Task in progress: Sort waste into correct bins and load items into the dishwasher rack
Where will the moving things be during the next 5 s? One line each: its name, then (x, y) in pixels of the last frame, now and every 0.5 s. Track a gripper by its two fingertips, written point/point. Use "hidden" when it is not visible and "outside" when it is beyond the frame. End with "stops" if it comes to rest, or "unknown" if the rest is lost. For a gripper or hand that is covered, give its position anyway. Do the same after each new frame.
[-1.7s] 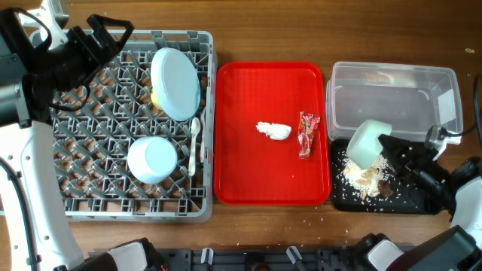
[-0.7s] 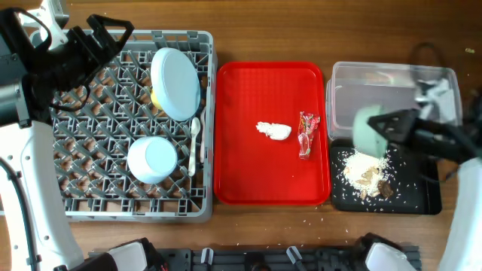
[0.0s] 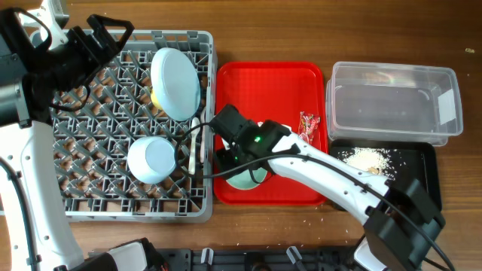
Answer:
crumpled white napkin: (274, 130) (306, 123) (338, 116) (364, 105) (364, 105) (364, 105) (364, 105) hidden (364, 105) (364, 105) hidden
red candy wrapper: (307, 134) (307, 134) (307, 134) (307, 134) hidden (307, 134) (310, 133) (322, 64) (367, 98) hidden hidden
robot's right gripper: (219, 165)/(235, 157) (265, 120)/(293, 114) (289, 107)/(290, 107) (349, 96)/(383, 104) (290, 146)/(300, 147) (303, 143)/(313, 146) (306, 148)/(306, 148) (330, 87)/(330, 87) (361, 92)/(387, 102) (347, 81)/(382, 90) (336, 88)/(368, 99)

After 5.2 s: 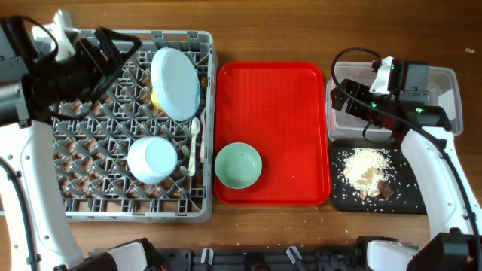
light green bowl: (238, 165) (238, 165) (238, 165) (238, 165) (236, 149) (126, 77) (128, 47) (133, 50) (133, 68) (133, 77) hidden
robot's left gripper: (117, 70)/(138, 45) (195, 120)/(212, 117) (242, 145)/(255, 146) (255, 165)/(261, 166) (256, 163)/(256, 163) (105, 66)/(106, 65) (117, 40)/(117, 40) (132, 52)/(132, 52) (114, 93)/(110, 63) (92, 79)/(118, 54) (156, 82)/(196, 74)

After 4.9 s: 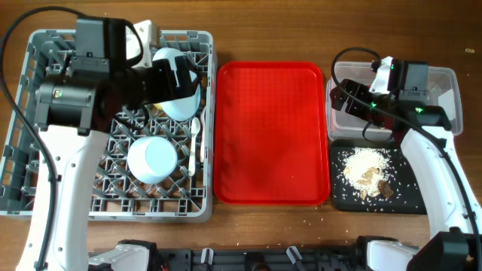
robot's left gripper: (156, 82)/(195, 74) (156, 82)/(196, 74) (156, 82)/(196, 74) (156, 82)/(196, 74) (156, 82)/(195, 74) (156, 82)/(195, 74) (156, 82)/(195, 74) (156, 82)/(195, 74) (152, 82)/(192, 74) (112, 126)/(161, 124) (125, 148)/(167, 154)
robot's right gripper: (333, 92)/(364, 103) (333, 92)/(364, 103) (333, 92)/(364, 103) (350, 84)/(386, 96) (421, 113)/(473, 116) (383, 129)/(426, 129) (340, 139)/(382, 136) stops

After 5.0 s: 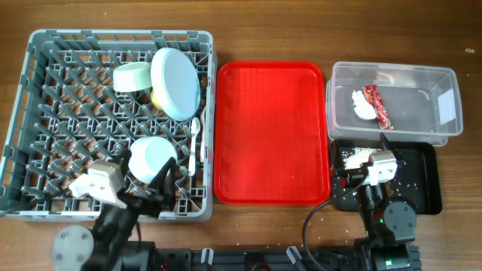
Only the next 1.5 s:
robot's left gripper: (125, 148)/(167, 154) (129, 135)/(168, 141) (122, 145)/(161, 143) (124, 144)/(165, 144)

